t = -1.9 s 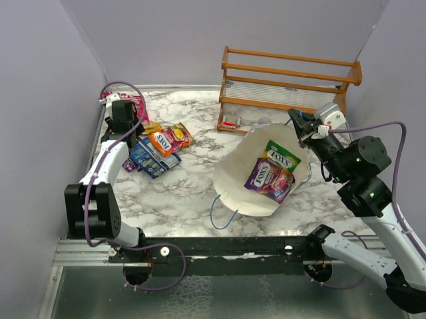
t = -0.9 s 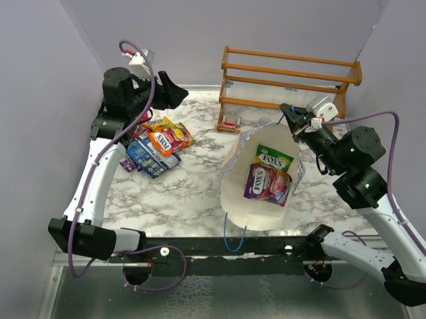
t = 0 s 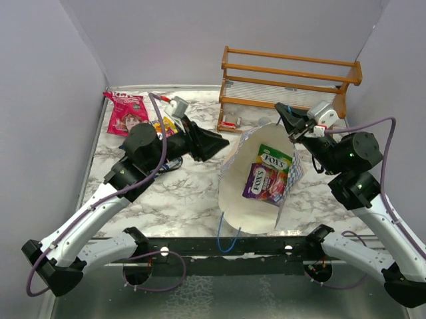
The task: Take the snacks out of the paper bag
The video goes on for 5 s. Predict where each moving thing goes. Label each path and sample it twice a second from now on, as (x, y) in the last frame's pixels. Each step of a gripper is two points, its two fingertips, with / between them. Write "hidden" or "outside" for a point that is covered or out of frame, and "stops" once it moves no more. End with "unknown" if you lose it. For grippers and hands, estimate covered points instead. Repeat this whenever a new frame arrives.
paper bag with blue handles: (260, 177) (258, 174) (266, 163) (261, 171) (258, 169) (255, 172) (255, 174) (256, 175) (258, 173) (260, 166) (260, 161)
purple Fox's candy packet: (265, 184) (265, 186) (268, 174) (268, 180) (266, 180) (263, 180) (264, 182) (265, 182) (266, 175) (243, 151) (204, 127)
robot's left gripper: (223, 136)/(229, 140) (232, 142)/(239, 149) (250, 167)/(255, 171) (259, 181)/(264, 185) (256, 177)/(272, 187) (246, 168)/(266, 180) (254, 175)/(266, 184) (263, 181)/(263, 181) (260, 168)/(260, 169) (243, 161)/(243, 161) (188, 124)/(188, 124)
robot's right gripper: (276, 103)/(277, 102) (268, 98)/(269, 97) (272, 94)/(273, 93) (272, 95)/(273, 95) (270, 97)/(271, 96) (266, 100)/(267, 100) (265, 103)/(266, 102) (267, 104)/(268, 103) (274, 101)/(275, 100) (278, 99)/(279, 99) (286, 103)/(287, 102)

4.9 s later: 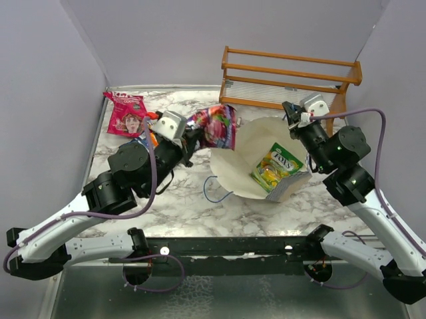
paper bag with blue handles: (260, 160) (261, 163) (261, 166) (259, 172) (257, 177) (257, 173) (253, 172) (252, 171) (254, 167) (258, 154) (254, 155)
purple Fox's candy packet: (213, 128) (167, 124) (150, 131) (149, 140) stops
green Fox's candy packet: (276, 168) (277, 169) (274, 171) (268, 173) (265, 175) (269, 172) (266, 171) (263, 172) (262, 171) (264, 160) (259, 152)
robot's left gripper: (201, 130)/(201, 130) (151, 115)/(151, 115) (142, 136)/(143, 136) (136, 130)/(153, 126) (162, 111)/(176, 113) (210, 121)/(218, 130) (241, 145)/(249, 155) (241, 173)/(250, 181) (236, 171)/(245, 179) (227, 154)/(238, 163) (219, 153)/(231, 161)
robot's right gripper: (283, 102)/(284, 101) (291, 104)/(292, 103) (283, 106)/(284, 106) (272, 111)/(273, 110) (264, 114)/(265, 113) (272, 99)/(273, 98) (262, 102)/(263, 101) (245, 115)/(246, 114) (244, 115)/(245, 114) (266, 84)/(267, 83) (255, 82)/(256, 81)

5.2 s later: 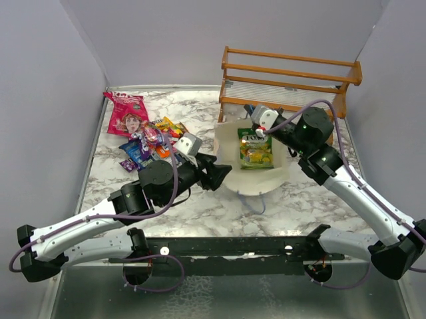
paper bag with blue handles: (252, 157) (252, 157) (241, 167) (239, 165) (241, 167) (240, 167) (237, 167) (236, 173) (236, 174) (238, 174) (245, 177)
green Fox's candy packet: (256, 148) (253, 152) (248, 161) (246, 165) (249, 165) (250, 168) (254, 176) (250, 175) (247, 174) (248, 173) (256, 175)
robot's left gripper: (218, 158)/(231, 166) (227, 166)/(241, 175) (236, 165)/(249, 173) (237, 174)/(246, 177) (239, 170)/(249, 174) (241, 172)/(252, 176) (234, 177)/(249, 183) (227, 164)/(246, 172) (229, 169)/(249, 178) (245, 175)/(258, 182) (254, 178)/(255, 179)
robot's right gripper: (245, 105)/(245, 104) (234, 111)/(234, 110) (229, 107)/(230, 106) (227, 109)/(228, 108) (248, 97)/(249, 96) (246, 101)/(247, 100) (236, 114)/(237, 113) (230, 114)/(230, 113) (228, 115)/(229, 114) (228, 116)/(229, 115) (236, 118)/(237, 117)

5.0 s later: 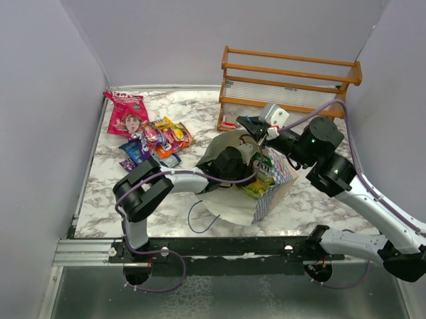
paper bag with blue handles: (245, 177) (251, 169) (259, 163) (255, 161) (251, 166) (245, 155) (252, 161) (265, 152) (280, 151) (307, 150) (295, 158)
green Fox's candy packet: (256, 175) (248, 169) (228, 157) (184, 127) (160, 128) (153, 137) (157, 143) (192, 177) stops
robot's left gripper: (254, 178)/(255, 179) (244, 165)/(246, 166) (220, 164)/(221, 166) (170, 123)/(173, 123) (137, 116)/(139, 115) (139, 139)/(141, 139) (138, 142)/(149, 139) (135, 137)/(153, 133) (138, 131)/(158, 130) (144, 100)/(164, 102) (182, 123)/(197, 127)
robot's right gripper: (236, 118)/(237, 117) (247, 112)/(248, 111) (260, 103)/(261, 103) (257, 105)/(258, 105) (254, 108)/(255, 107) (265, 83)/(266, 82) (256, 98)/(257, 98) (281, 95)/(283, 95) (281, 94)/(310, 90) (302, 86)/(336, 83) (276, 92)/(295, 90)

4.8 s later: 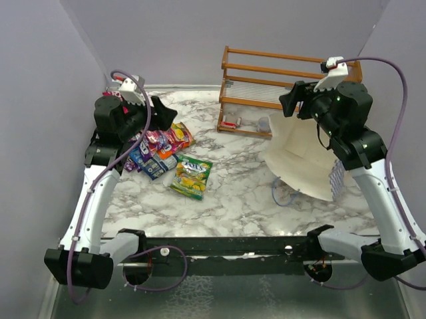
paper bag with blue handles: (307, 157) (277, 159) (265, 160) (272, 157) (280, 154) (283, 155) (284, 154) (285, 153) (285, 150) (288, 142) (291, 141)
robot's left gripper: (159, 108)/(177, 111) (212, 139)/(228, 144) (201, 143)/(221, 146) (214, 140)/(233, 140) (219, 132)/(236, 133) (224, 135)/(242, 135) (225, 133)/(243, 134) (229, 142)/(244, 143) (232, 144)/(248, 144) (234, 119)/(251, 121) (251, 130)/(270, 137)
robot's right gripper: (281, 96)/(303, 94) (269, 97)/(286, 94) (260, 111)/(276, 106) (263, 113)/(283, 104) (267, 115)/(289, 106) (278, 121)/(304, 113) (290, 113)/(318, 105) (294, 107)/(322, 94) (288, 106)/(313, 89) (282, 98)/(309, 83) (280, 102)/(307, 89)

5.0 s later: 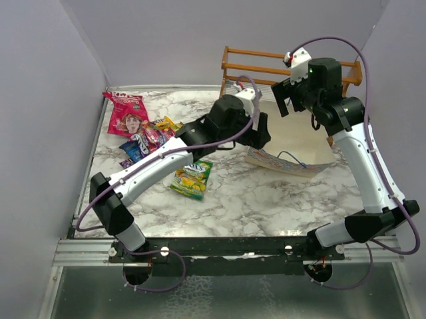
paper bag with blue handles: (291, 141) (289, 142) (285, 151) (280, 159) (278, 160) (276, 159) (274, 156) (261, 161) (254, 163) stops
robot's left gripper: (251, 129)/(269, 137) (254, 132)/(258, 134) (247, 140)/(247, 140) (243, 148)/(243, 148) (237, 147)/(237, 147) (237, 147)/(237, 147) (232, 145)/(232, 145) (220, 142)/(233, 149) (204, 97)/(223, 107) (246, 97)/(251, 100) (260, 111)/(264, 113)
robot's right gripper: (280, 102)/(307, 89) (282, 103)/(308, 89) (289, 107)/(314, 88) (277, 115)/(295, 91) (268, 112)/(292, 98) (278, 86)/(307, 82) (269, 101)/(295, 90) (253, 125)/(269, 106) (251, 130)/(264, 107) stops

